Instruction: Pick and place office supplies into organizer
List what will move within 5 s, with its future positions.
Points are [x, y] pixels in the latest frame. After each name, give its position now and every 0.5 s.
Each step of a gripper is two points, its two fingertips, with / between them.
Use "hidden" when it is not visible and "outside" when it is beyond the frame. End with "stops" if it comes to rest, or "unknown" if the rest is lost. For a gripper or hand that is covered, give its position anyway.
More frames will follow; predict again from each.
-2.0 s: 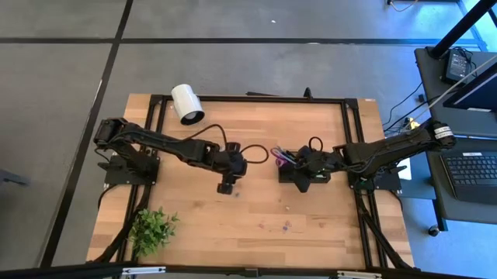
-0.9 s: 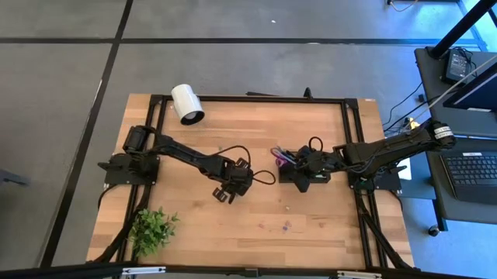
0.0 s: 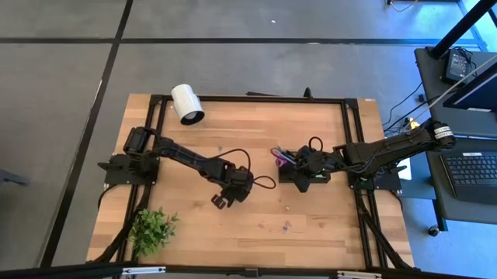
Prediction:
small blue binder clip: hidden hidden hidden [237, 195] [237, 195] [237, 195] hidden hidden hidden [290, 175] [293, 176]
robot's left gripper: [238, 193]/[235, 197] [241, 186]/[237, 191] [242, 180]/[238, 185] [243, 182]/[239, 187] [242, 183]/[238, 188] [240, 183]/[236, 188] [238, 185]/[236, 187] [247, 188]/[246, 191] [280, 176]/[279, 179] [288, 174]/[287, 177] [286, 173]/[286, 176]
robot's right gripper: [288, 174]/[290, 171] [288, 174]/[290, 171] [288, 174]/[290, 171] [288, 174]/[290, 171] [288, 174]/[290, 171] [288, 174]/[290, 171] [288, 174]/[290, 171] [289, 175]/[291, 172] [299, 169]/[300, 167] [304, 162]/[306, 159] [305, 163]/[307, 159]

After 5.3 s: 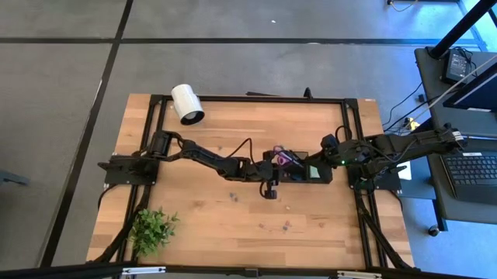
robot's left gripper: [286, 174]/[286, 177] [286, 173]/[286, 177] [286, 173]/[286, 177] [285, 173]/[286, 177] [254, 172]/[253, 176] [225, 167]/[223, 173] [223, 151]/[219, 158] [221, 145]/[216, 151] [224, 146]/[218, 152] [223, 148]/[217, 153] [221, 150]/[217, 154]
robot's right gripper: [305, 163]/[307, 159] [305, 162]/[307, 159] [306, 163]/[307, 159] [306, 163]/[307, 159] [306, 163]/[307, 159] [306, 163]/[307, 159] [305, 153]/[307, 150] [305, 147]/[307, 144] [306, 141]/[309, 138] stops

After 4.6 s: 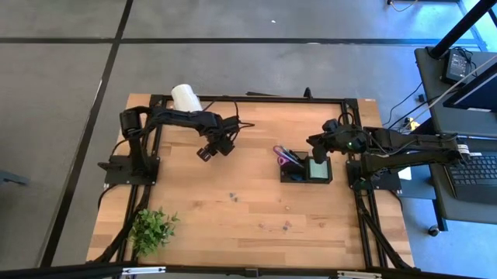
small pale binder clip: hidden hidden hidden hidden hidden [273, 181] [286, 178] [292, 177] [294, 177] [296, 177] [298, 178]
robot's left gripper: [222, 149]/[217, 154] [221, 150]/[217, 154] [220, 151]/[218, 153] [221, 152]/[219, 154] [244, 172]/[242, 174] [273, 179]/[272, 182] [287, 173]/[286, 177] [291, 175]/[291, 178] [288, 171]/[288, 174] stops

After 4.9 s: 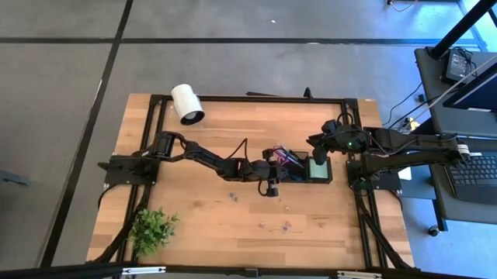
robot's left gripper: [288, 170]/[288, 174] [286, 174]/[286, 179] [254, 183]/[253, 189] [241, 197]/[240, 205] [239, 197]/[238, 204] [237, 196]/[237, 203] [236, 197]/[235, 203] [235, 198]/[235, 202] [238, 198]/[237, 202] [260, 193]/[259, 196] [282, 174]/[281, 178]

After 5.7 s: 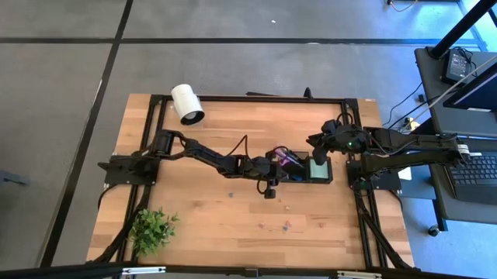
robot's left gripper: [289, 175]/[289, 179] [287, 173]/[287, 177] [287, 173]/[287, 177] [281, 175]/[280, 180] [242, 185]/[244, 190] [232, 187]/[237, 193] [228, 194]/[232, 200] [226, 193]/[229, 197] [226, 191]/[227, 193] [239, 190]/[240, 192] [277, 176]/[277, 179]

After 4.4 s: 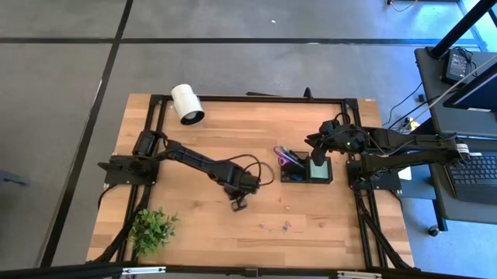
robot's left gripper: [233, 191]/[234, 193] [270, 180]/[270, 182] [284, 170]/[284, 173] [290, 173]/[291, 175] [287, 172]/[288, 174] [287, 172]/[288, 175] [287, 173]/[288, 176] [287, 173]/[289, 179] [283, 176]/[284, 183] [251, 173]/[251, 180] [237, 160]/[238, 168]
robot's right gripper: [304, 140]/[307, 137] [304, 140]/[307, 137] [304, 140]/[307, 137] [304, 140]/[307, 137] [304, 140]/[307, 137] [304, 140]/[307, 137] [304, 140]/[307, 137] [304, 140]/[307, 137] [304, 140]/[307, 137] [299, 153]/[300, 149] [308, 184]/[312, 181]

